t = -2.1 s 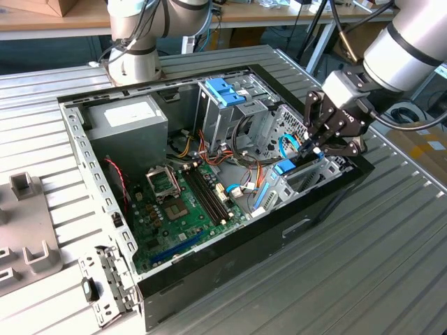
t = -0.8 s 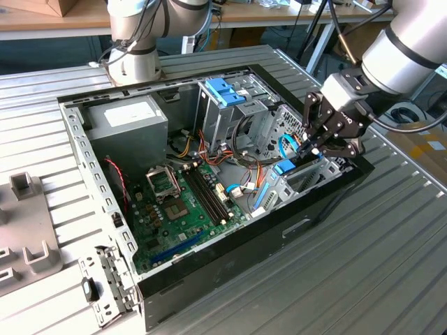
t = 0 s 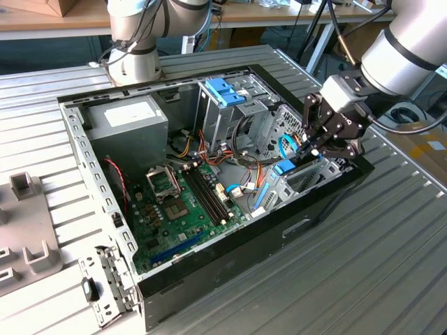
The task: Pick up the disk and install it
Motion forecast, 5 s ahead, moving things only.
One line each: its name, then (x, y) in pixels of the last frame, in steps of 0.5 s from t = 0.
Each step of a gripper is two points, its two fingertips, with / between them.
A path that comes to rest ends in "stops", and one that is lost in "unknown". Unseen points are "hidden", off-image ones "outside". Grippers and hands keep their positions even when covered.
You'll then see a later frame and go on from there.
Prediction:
gripper: (304, 154)/(306, 157) (304, 154)/(306, 157) (302, 151)/(308, 160) (304, 148)/(310, 156) (306, 142)/(312, 150) (309, 147)/(309, 148) (311, 147)/(311, 147) (310, 148)/(310, 148) (310, 150)/(310, 150) stops

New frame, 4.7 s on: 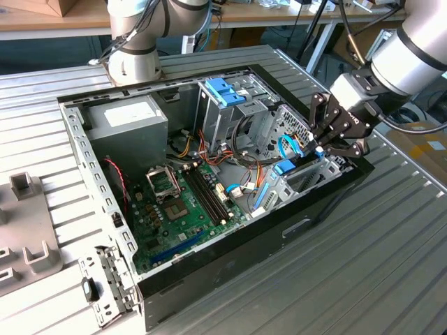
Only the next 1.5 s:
gripper: (310, 153)/(310, 153) (312, 152)/(312, 152) (318, 148)/(318, 148) (325, 143)/(325, 143)

